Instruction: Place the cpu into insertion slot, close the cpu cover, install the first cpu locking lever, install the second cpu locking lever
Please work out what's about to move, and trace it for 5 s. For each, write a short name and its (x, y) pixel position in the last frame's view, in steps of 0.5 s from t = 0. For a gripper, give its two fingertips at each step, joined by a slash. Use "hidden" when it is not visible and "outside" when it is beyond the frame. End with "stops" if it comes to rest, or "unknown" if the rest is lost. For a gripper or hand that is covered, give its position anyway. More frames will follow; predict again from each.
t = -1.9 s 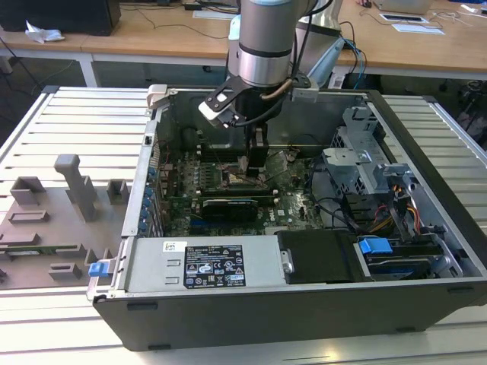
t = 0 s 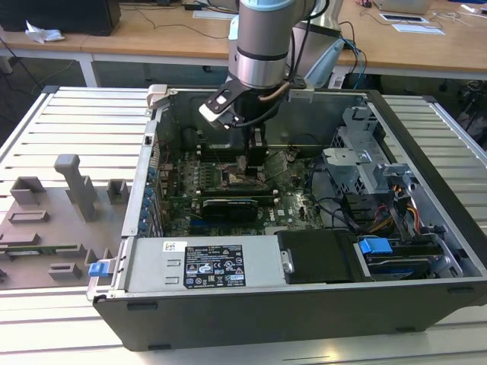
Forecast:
silver square CPU: (250, 164) (247, 166) (245, 168) (243, 170) (241, 171) stops
gripper: (251, 174)/(248, 159) (249, 177)/(246, 162) (246, 177)/(243, 162) (243, 179)/(240, 164) (242, 182)/(240, 167) stops

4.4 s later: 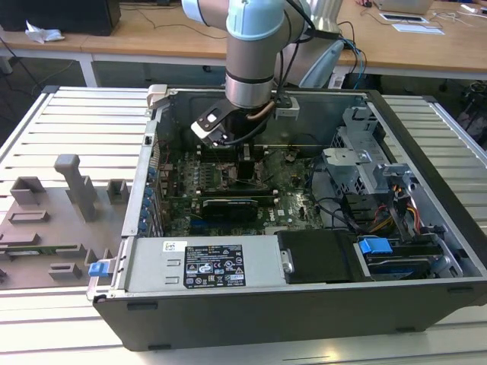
gripper: (242, 185)/(240, 170) (242, 185)/(240, 168) (242, 182)/(240, 165) (242, 179)/(241, 164) (242, 174)/(241, 166) (242, 168)/(242, 168) (242, 167)/(242, 167) stops

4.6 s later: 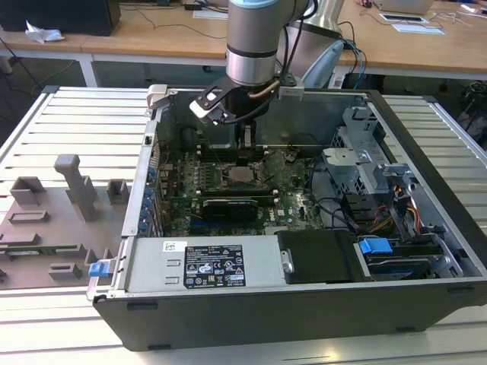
gripper: (242, 165)/(242, 164) (242, 164)/(242, 164) (242, 163)/(242, 162) (242, 161)/(242, 161) (243, 158)/(243, 158) (243, 156)/(243, 156) (243, 153)/(243, 153) (243, 150)/(243, 150) (243, 148)/(243, 148) (244, 143)/(244, 143) (244, 137)/(244, 137)

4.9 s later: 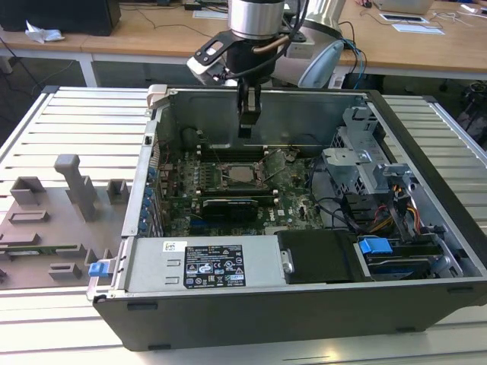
gripper: (244, 138)/(244, 138) (245, 134)/(245, 134) (245, 132)/(245, 132) (245, 132)/(245, 132) (245, 132)/(245, 132) (245, 132)/(245, 132) (249, 132)/(249, 132) (254, 132)/(254, 132) (258, 132)/(258, 132) stops

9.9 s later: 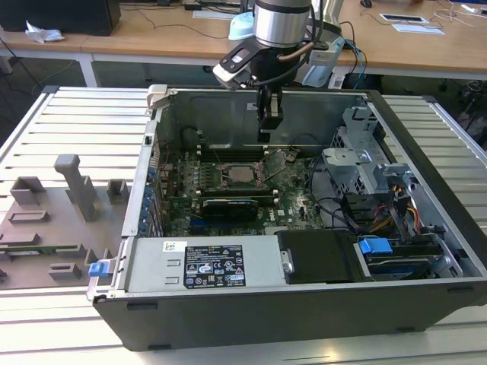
gripper: (263, 142)/(263, 141) (263, 142)/(263, 142) (264, 143)/(264, 143) (264, 144)/(264, 144) (264, 145)/(264, 144) (265, 145)/(265, 145) (270, 146)/(270, 146) (279, 146)/(279, 146) (285, 146)/(284, 146) (289, 146)/(289, 146) (294, 146)/(294, 146)

